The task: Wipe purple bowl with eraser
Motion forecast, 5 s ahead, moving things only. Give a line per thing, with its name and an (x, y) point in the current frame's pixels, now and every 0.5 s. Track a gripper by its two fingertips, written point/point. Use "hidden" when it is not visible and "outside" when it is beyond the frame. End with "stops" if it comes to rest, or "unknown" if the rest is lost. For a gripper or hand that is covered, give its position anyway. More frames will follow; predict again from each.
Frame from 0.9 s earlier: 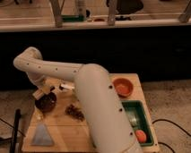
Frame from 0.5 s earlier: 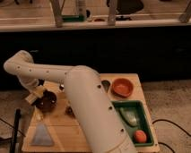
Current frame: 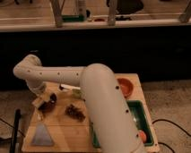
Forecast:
eraser: (39, 102) (47, 96) (46, 97) (45, 99) (45, 98) (47, 94) (41, 98) (49, 98) (47, 96) (45, 97) (45, 97)
robot's right gripper: (42, 100)/(42, 99) (51, 95)/(51, 94) (44, 92)/(43, 91) (40, 97)/(40, 97) (53, 95)/(52, 95) (51, 93)/(50, 92) (44, 96)/(44, 96) (52, 97)/(51, 96) (51, 95)/(50, 94) (48, 95)/(47, 95) (48, 95)/(47, 95)

